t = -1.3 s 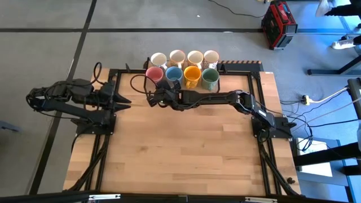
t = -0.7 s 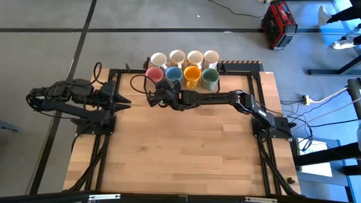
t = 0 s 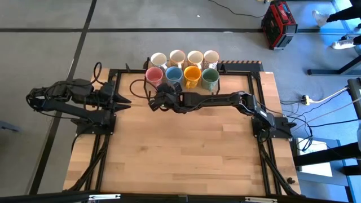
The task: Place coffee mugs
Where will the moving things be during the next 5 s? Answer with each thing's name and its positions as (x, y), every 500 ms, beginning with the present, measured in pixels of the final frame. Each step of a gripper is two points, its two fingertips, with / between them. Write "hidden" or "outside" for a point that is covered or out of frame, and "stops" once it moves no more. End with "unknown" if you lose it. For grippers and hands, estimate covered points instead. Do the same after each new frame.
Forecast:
robot's left gripper: (132, 103)/(132, 107) (132, 103)/(132, 107) (135, 107)/(135, 110) (149, 109)/(149, 109) (152, 108)/(152, 108) (153, 109)/(152, 110) (149, 113)/(149, 114) (147, 111)/(147, 111) (143, 111)/(143, 111) stops
robot's right gripper: (156, 92)/(161, 88) (158, 93)/(163, 90) (162, 115)/(165, 109) (197, 119)/(198, 118) (223, 113)/(223, 113) (232, 115)/(232, 115) (235, 115)/(235, 115) (230, 115)/(230, 115) (228, 113)/(228, 113) (228, 117)/(228, 117) (228, 117)/(228, 117)

